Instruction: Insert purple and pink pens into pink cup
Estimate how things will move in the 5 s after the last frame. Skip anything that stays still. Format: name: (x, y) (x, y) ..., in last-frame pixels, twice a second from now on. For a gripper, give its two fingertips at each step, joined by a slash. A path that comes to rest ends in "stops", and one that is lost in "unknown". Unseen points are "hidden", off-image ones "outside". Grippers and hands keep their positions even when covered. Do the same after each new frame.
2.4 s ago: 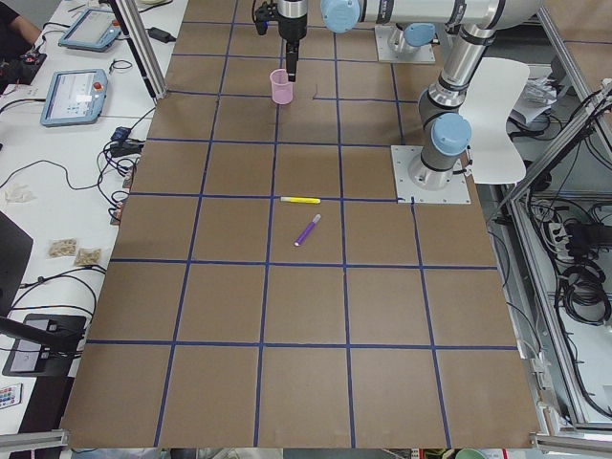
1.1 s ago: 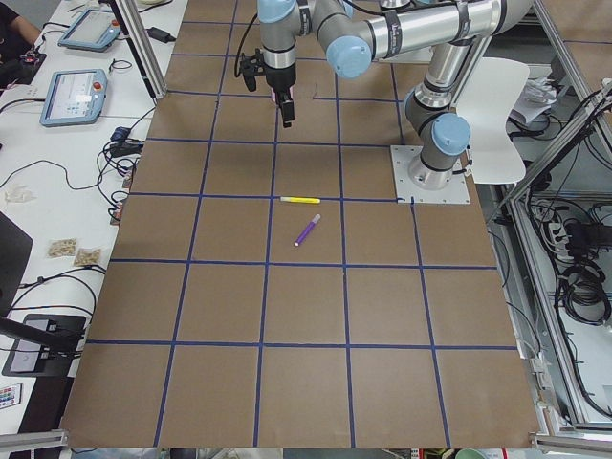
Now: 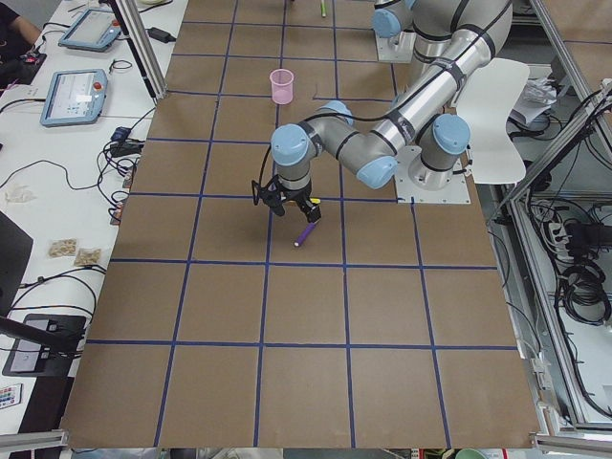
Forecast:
purple pen: (307, 230) (307, 230) (307, 230) (307, 230) (308, 230) (305, 226) (300, 217) (290, 192) (280, 168) (270, 149) (261, 133)
pink pen: hidden hidden hidden (266, 1) (270, 22) (278, 41) (287, 55) hidden hidden hidden hidden
robot's left gripper: (311, 219)/(292, 200) (310, 236)/(291, 217) (309, 246)/(291, 229) (309, 248)/(292, 233) (307, 247)/(296, 237) (303, 242)/(300, 239) (288, 228)/(285, 224) (270, 190)/(267, 187) (264, 170)/(262, 166) (262, 164)/(259, 160) (250, 148)/(248, 144)
robot's right gripper: (292, 2)/outside outside outside (278, 2)/(279, 0) (278, 27)/(281, 26) (289, 54)/(293, 53) (292, 59)/(297, 59) (290, 66)/(295, 65) (290, 71)/(294, 71) (287, 75)/(294, 74) (260, 52)/(282, 54)

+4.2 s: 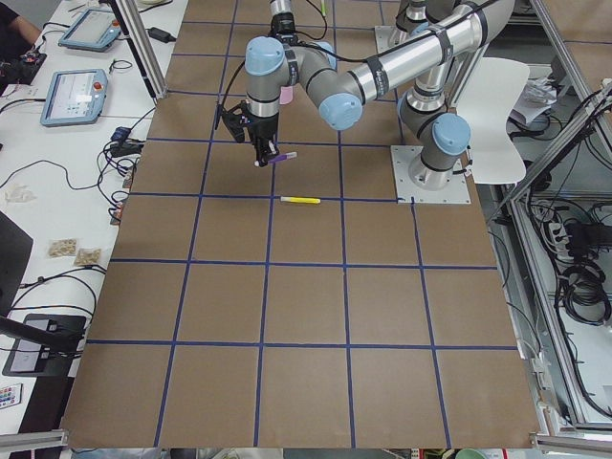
purple pen: (276, 159) (267, 143) (258, 128) (260, 105) (265, 82) (270, 69) (274, 70) (278, 73) (279, 79) (281, 85) (281, 88)
robot's left gripper: (264, 167)/(261, 163) (260, 162)/(258, 158) (245, 132)/(242, 128) (249, 93)/(247, 90) (256, 72)/(254, 69) (260, 68)/(259, 64) (265, 71)/(264, 68) (268, 73)/(267, 70) (268, 73)/(266, 69) (270, 77)/(264, 61) (264, 76)/(258, 59)
robot's right gripper: (289, 74)/(294, 73) (280, 71)/(294, 71) (256, 44)/(277, 46) (267, 20)/(278, 12) outside outside outside outside stops

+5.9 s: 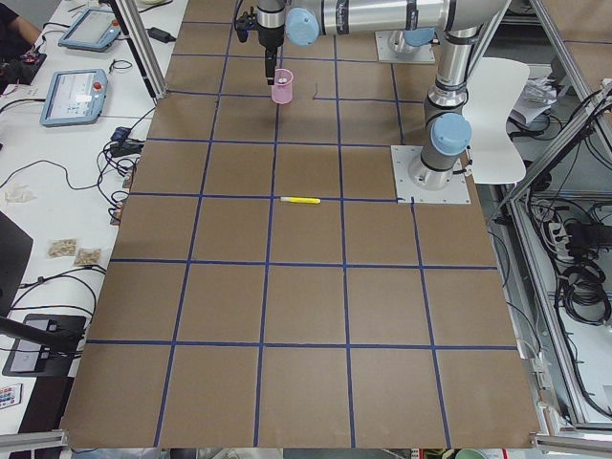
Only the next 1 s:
robot's left gripper: (273, 89)/(275, 71) (284, 96)/(284, 76) (297, 92)/(296, 72)

